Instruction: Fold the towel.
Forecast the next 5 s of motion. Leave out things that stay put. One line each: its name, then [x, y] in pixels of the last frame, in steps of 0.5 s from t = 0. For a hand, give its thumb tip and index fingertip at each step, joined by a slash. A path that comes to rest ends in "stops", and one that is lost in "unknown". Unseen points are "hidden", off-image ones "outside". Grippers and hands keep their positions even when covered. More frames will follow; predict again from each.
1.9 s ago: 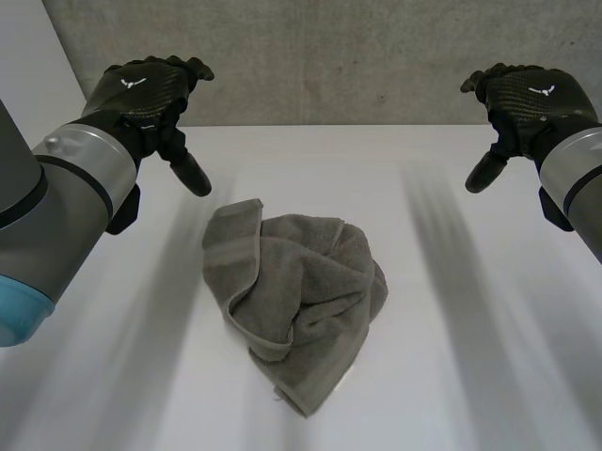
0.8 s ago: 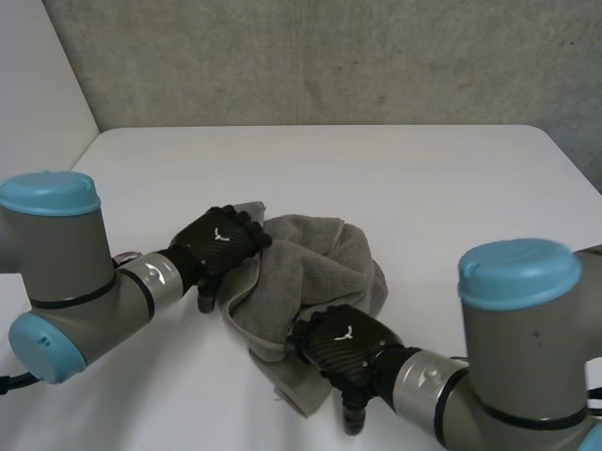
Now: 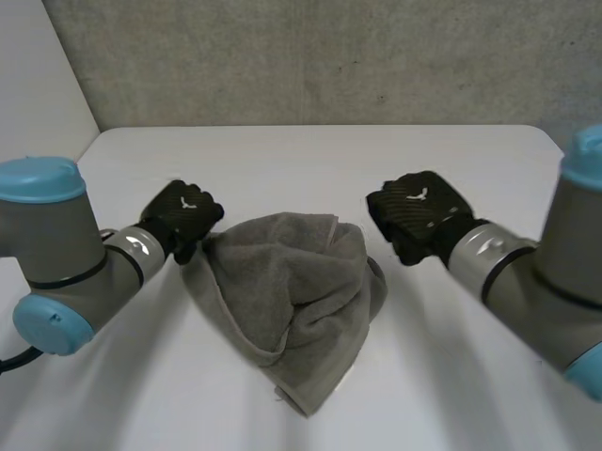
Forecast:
gray towel: [289, 295] [291, 296] [304, 289] [317, 281] [327, 232] [337, 172] [332, 180] [325, 206] [317, 232] stops
left hand: [182, 260]/[209, 234] [176, 304]/[224, 233] [186, 298]/[227, 244] [196, 292]/[230, 255] [185, 236]/[211, 204] [169, 167]/[187, 138] [160, 182]/[175, 153] [152, 218]/[166, 189] [144, 254]/[157, 224] [142, 260]/[154, 231] [141, 259]/[153, 230]
right hand: [407, 261]/[388, 239] [345, 407]/[297, 346] [400, 362]/[359, 313] [456, 317]/[421, 281] [473, 219]/[446, 189] [482, 109]/[462, 82] [472, 142]/[453, 112] [457, 210]/[437, 176] [442, 279]/[421, 239] [442, 293]/[425, 257] [446, 292]/[434, 264]

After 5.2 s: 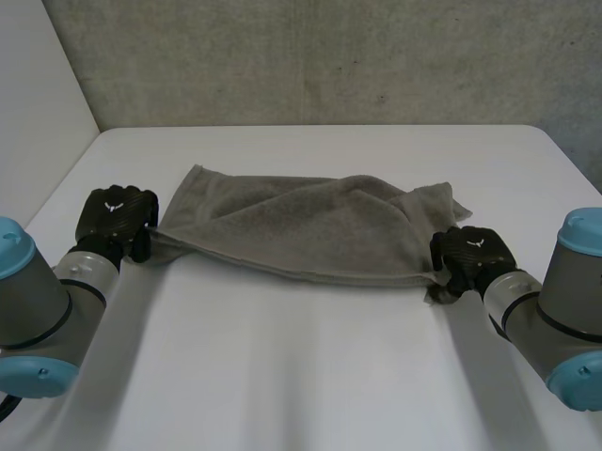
gray towel: [312, 230] [304, 174] [295, 117] [287, 61] [291, 139] [296, 195] [304, 217] [311, 239] [320, 238] [332, 187] [321, 224]
left hand: [140, 258]/[152, 230] outside outside outside outside [160, 223]/[174, 196] [152, 227]/[172, 196] [144, 230]/[170, 197] [130, 225]/[160, 188] [99, 185]/[132, 141] [113, 199]/[142, 165]
right hand: [448, 292]/[437, 267] outside outside outside outside [437, 216]/[413, 193] [460, 235]/[440, 214] [484, 254]/[467, 235] [516, 241]/[501, 222] [564, 146]/[539, 119] [529, 216]/[493, 190]

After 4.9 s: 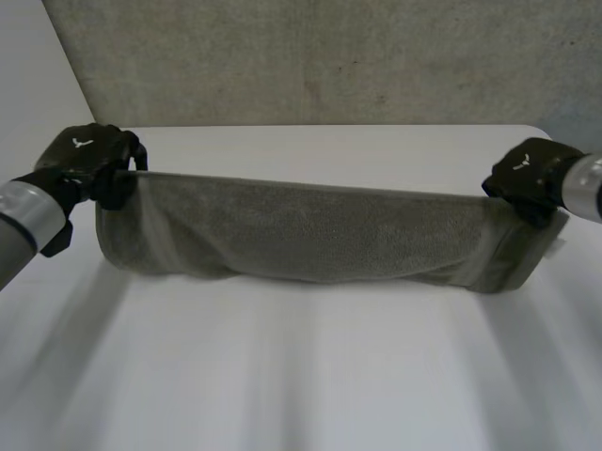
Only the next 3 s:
gray towel: [325, 232] [306, 192] [294, 166] [304, 198] [314, 230] [321, 256] [320, 257]
left hand: [111, 204]/[142, 169] [119, 180]/[140, 148] [128, 166]/[142, 136] [140, 191]/[158, 161] [152, 215]/[174, 186] [165, 233]/[189, 196] [176, 226]/[202, 157]
right hand: [538, 224]/[499, 198] [495, 183]/[467, 158] [462, 156]/[441, 131] [466, 178]/[445, 155] [471, 201]/[450, 180] [476, 214]/[452, 185] [485, 196]/[449, 128]

